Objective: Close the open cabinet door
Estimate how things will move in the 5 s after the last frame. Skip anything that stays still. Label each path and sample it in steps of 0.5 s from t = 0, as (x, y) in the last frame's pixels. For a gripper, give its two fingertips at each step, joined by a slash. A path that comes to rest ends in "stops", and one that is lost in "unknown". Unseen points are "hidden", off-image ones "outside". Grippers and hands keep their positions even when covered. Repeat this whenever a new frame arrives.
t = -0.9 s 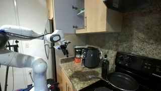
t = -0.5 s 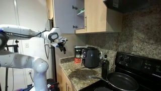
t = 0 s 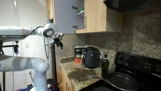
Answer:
light wooden cabinet door: (64, 16) (64, 16) (64, 16) (64, 16) (64, 16) (64, 16) (64, 16) (65, 16) (69, 16) (73, 16) (76, 16)
gripper: (62, 48)/(58, 47) (52, 41)/(47, 39) (51, 41)/(46, 39) (51, 35)/(46, 34) (52, 30)/(47, 28) (52, 28)/(47, 26) (54, 26)/(49, 25) (56, 26)/(51, 26) (68, 22)/(63, 22) (78, 29)/(74, 27) (78, 33)/(74, 31)

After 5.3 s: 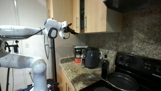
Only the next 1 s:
gripper: (78, 33)/(74, 31) (77, 27)/(73, 26) (79, 25)/(74, 25)

